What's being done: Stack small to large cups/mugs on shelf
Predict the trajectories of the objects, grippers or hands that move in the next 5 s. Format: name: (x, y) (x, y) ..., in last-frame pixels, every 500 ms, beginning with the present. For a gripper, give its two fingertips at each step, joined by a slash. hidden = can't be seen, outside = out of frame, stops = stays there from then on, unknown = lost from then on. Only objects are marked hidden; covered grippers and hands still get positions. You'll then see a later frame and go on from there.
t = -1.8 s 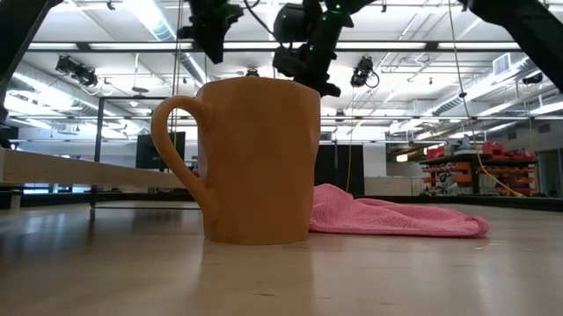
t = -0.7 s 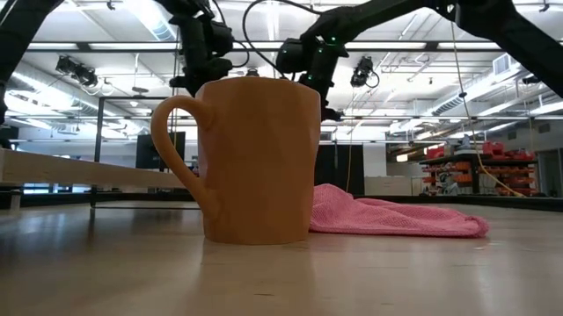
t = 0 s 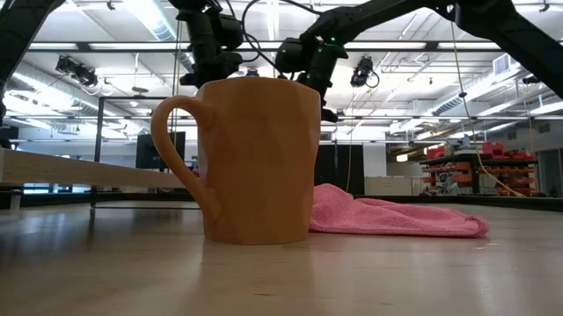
robot's left gripper: (215, 107)/(218, 106) (214, 107)/(217, 106) (213, 107)/(217, 105) (211, 107)/(215, 106) (211, 107)/(215, 105) (211, 107)/(215, 105) (210, 107)/(215, 106) (211, 107)/(216, 105) (227, 101)/(231, 99) (235, 102)/(240, 100) (234, 115)/(239, 113)
robot's right gripper: (293, 140)/(294, 141) (284, 137)/(287, 138) (283, 136)/(288, 139) (283, 140)/(289, 143) (286, 126)/(293, 130) (322, 103)/(325, 105) (308, 145)/(308, 145) (289, 148)/(289, 148) (278, 164)/(278, 164) (262, 166)/(262, 166) (279, 147)/(279, 147)

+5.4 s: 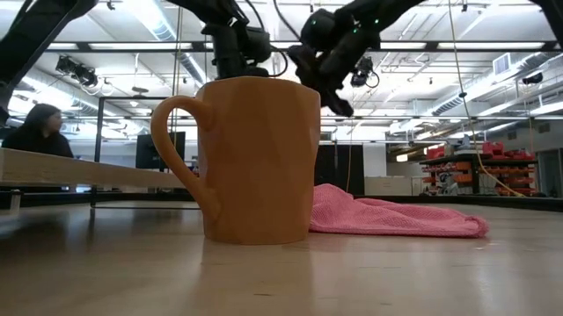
blue faceted tumbler: hidden hidden hidden hidden hidden (249, 29) (223, 20) (192, 57) (160, 94) (148, 109) (149, 109)
robot's left gripper: (236, 125)/(241, 123) (235, 136)/(242, 134) (234, 138)/(239, 137) (235, 140)/(236, 140) (242, 102)/(242, 101) (226, 14)/(227, 14) outside (140, 51)/(140, 51) (129, 82)/(129, 82) (138, 83)/(139, 83) (139, 82)/(140, 82)
robot's right gripper: (295, 116)/(296, 117) (300, 99)/(300, 100) (301, 100)/(301, 100) (302, 98)/(302, 99) (318, 62)/(319, 62) (350, 27)/(350, 28) (362, 25)/(363, 25) (366, 27)/(366, 28) stops

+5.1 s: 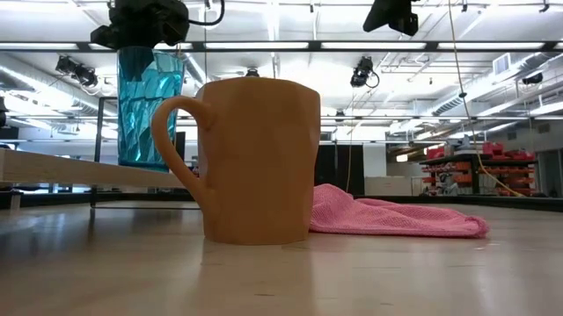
robot's left gripper: (140, 82)/(140, 82) (142, 86)/(142, 85) (138, 87)/(141, 86) (131, 86)/(137, 84) (155, 48)/(163, 42) outside outside (232, 57)/(240, 50) (247, 96)/(260, 89) (238, 87)/(254, 78) (182, 48)/(202, 37)
robot's right gripper: (365, 29)/(365, 30) (365, 29)/(366, 30) (366, 29)/(366, 30) (366, 29)/(366, 30) (367, 30)/(367, 31) (398, 34)/(398, 36) (435, 45)/(435, 47) (460, 92)/(461, 93) (448, 90)/(448, 91) (426, 68)/(426, 71) (427, 72)/(426, 73)

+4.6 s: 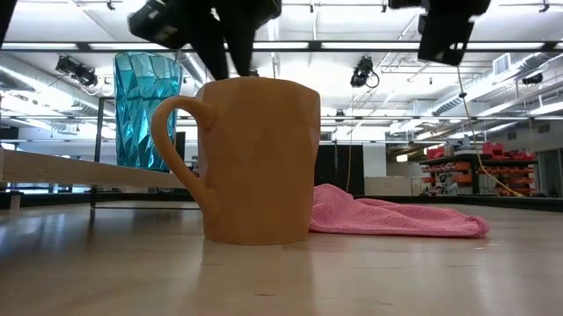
robot's left gripper: (230, 82)/(247, 73) (174, 46)/(194, 35) (188, 64)/(206, 55) (200, 95)/(215, 89) (206, 115)/(218, 113) (207, 108)/(218, 106) (209, 106)/(219, 104) (215, 107)/(224, 105) (215, 106)/(223, 104) (245, 68)/(253, 65) (247, 60)/(255, 57)
robot's right gripper: (425, 55)/(425, 57) (425, 89)/(424, 91) (400, 87)/(399, 88) (362, 105)/(362, 106) (323, 125)/(323, 126) (324, 141)/(324, 141) (296, 143)/(296, 144) (295, 132)/(295, 133) (317, 122)/(317, 123) (335, 166)/(335, 172) (341, 185)/(342, 192)

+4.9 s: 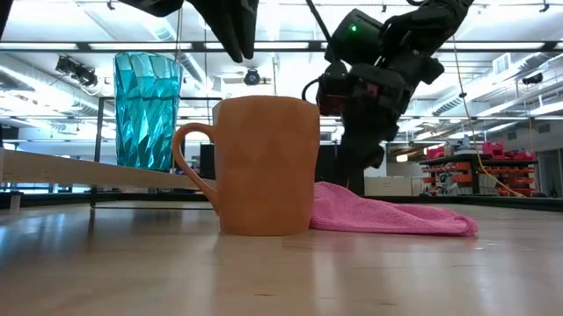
pink cloth: (358, 212) (358, 212) (358, 212) (347, 208) (337, 203) (328, 199) (322, 197) stops
robot's left gripper: (247, 60)/(255, 57) (248, 60)/(255, 57) (248, 59)/(254, 56) (249, 59)/(255, 56) (247, 59)/(254, 56) (247, 59)/(253, 57) (247, 59)/(252, 57) (226, 74)/(233, 72) (217, 99)/(233, 96) (234, 100)/(250, 96) (232, 120)/(249, 117)
robot's right gripper: (335, 177)/(336, 186) (354, 192)/(354, 201) (364, 225)/(365, 230) (352, 215)/(353, 215) (320, 182)/(320, 182) (339, 188)/(340, 189) (329, 184)/(336, 187) (328, 130)/(335, 138) (356, 41)/(358, 57) (365, 26)/(365, 44) (366, 24)/(366, 43)

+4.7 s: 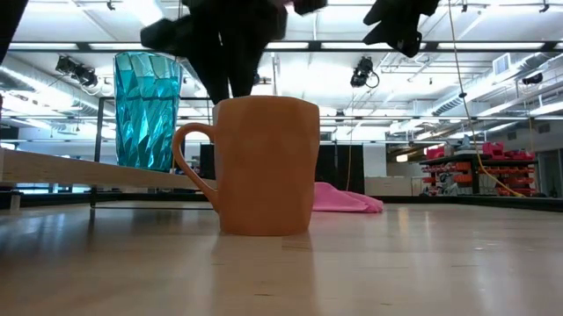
orange ceramic mug: (259, 164) (260, 164) (261, 164) (266, 164) (279, 133) (274, 75) (227, 44) (176, 21) (119, 9) (166, 4) (227, 2)
robot's left gripper: (232, 114)/(248, 110) (233, 123)/(249, 120) (237, 132)/(254, 130) (244, 131)/(247, 130) (258, 116)/(259, 116) (242, 30)/(243, 29) (219, 26)/(220, 26) outside outside outside outside
robot's right gripper: (365, 25)/(365, 44) (366, 24)/(366, 43) (367, 25)/(366, 43) (367, 25)/(367, 44) (368, 26)/(367, 45) (386, 12)/(384, 31) (405, 7)/(402, 27) (407, 11)/(404, 30) (407, 11)/(404, 30) (395, 9)/(392, 27) (391, 10)/(388, 28)

